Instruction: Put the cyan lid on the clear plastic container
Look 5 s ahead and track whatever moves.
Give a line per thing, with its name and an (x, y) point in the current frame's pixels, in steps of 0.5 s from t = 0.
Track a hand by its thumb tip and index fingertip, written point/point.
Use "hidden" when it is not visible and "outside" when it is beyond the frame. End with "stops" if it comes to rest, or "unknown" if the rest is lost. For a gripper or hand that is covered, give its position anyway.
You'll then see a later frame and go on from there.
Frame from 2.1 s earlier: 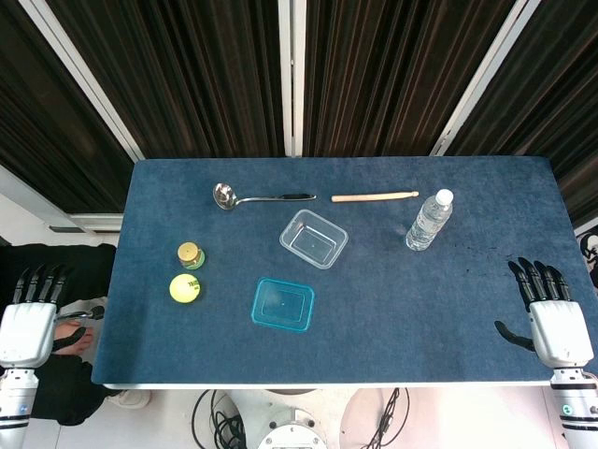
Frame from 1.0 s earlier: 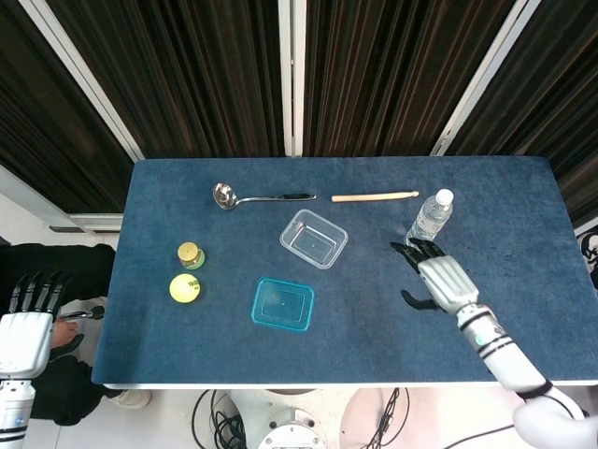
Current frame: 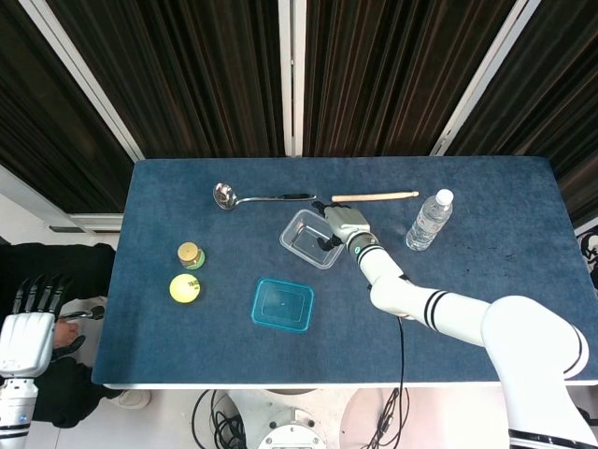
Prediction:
clear plastic container: (314, 239) (308, 247) stops
cyan plastic lid: (282, 304) (282, 304) (282, 304) (282, 304) (282, 304) (282, 304) (283, 306) (285, 310) (285, 310) (284, 307) (284, 281)
left robot hand: (84, 337)/(72, 277) (84, 337)/(72, 277) (104, 335)/(104, 279) (181, 338)/(209, 285) (240, 341)/(277, 290) (251, 332)/(283, 281) (259, 331)/(291, 282) (266, 339)/(302, 291) (266, 335)/(300, 286) (264, 331)/(297, 282) (265, 307)/(292, 252)
right robot hand: (319, 239)/(313, 203) (308, 250)/(300, 215) (316, 257)/(303, 216) (363, 277)/(350, 218) (451, 299)/(459, 235) (456, 301)/(466, 237) (460, 302)/(471, 238) (464, 303)/(476, 239) stops

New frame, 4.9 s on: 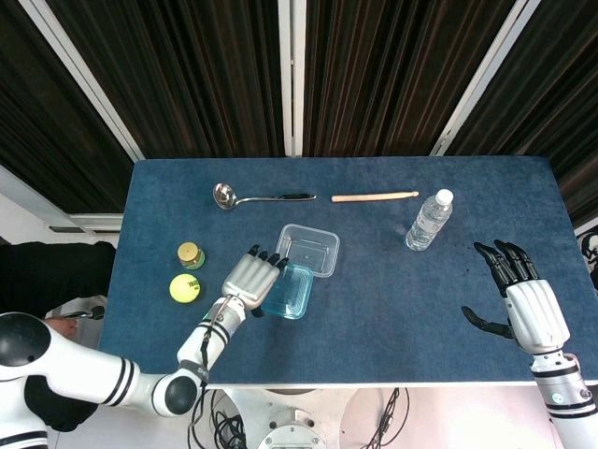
cyan plastic lid: (280, 289) (301, 250) (310, 251) stops
left robot hand: (261, 315)/(288, 259) (283, 274)/(308, 223) (295, 267)/(320, 222) (301, 268)/(326, 224) (302, 268)/(327, 224) (298, 268)/(322, 224) (298, 268)/(323, 224) (299, 269)/(324, 223) (301, 283)/(332, 237) (298, 298)/(328, 262) (296, 302)/(325, 265)
right robot hand: (462, 308)/(475, 244) (473, 305)/(489, 240) (472, 301)/(488, 237) (473, 299)/(489, 235) (474, 299)/(491, 235) (475, 300)/(492, 235) (476, 301)/(494, 236) (478, 302)/(496, 239) (480, 306)/(498, 242) (477, 307)/(495, 243) (474, 308)/(491, 244)

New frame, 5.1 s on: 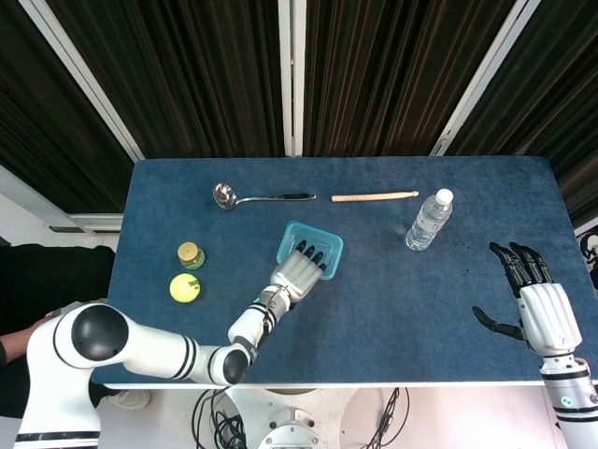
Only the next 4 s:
left robot hand: (295, 302)/(325, 265) (284, 288)/(313, 240) (278, 283)/(304, 233) (277, 290)/(305, 240) (271, 301)/(305, 253) (263, 310)/(295, 262) (262, 303)/(290, 252) (214, 293)/(227, 236) (102, 299)/(91, 240)
right robot hand: (473, 308)/(491, 244) (474, 308)/(491, 243) (473, 308)/(491, 244) (472, 309)/(489, 244) (469, 310)/(486, 245) (471, 311)/(487, 246) (475, 311)/(493, 247) (483, 309)/(501, 246) (485, 307)/(498, 247)

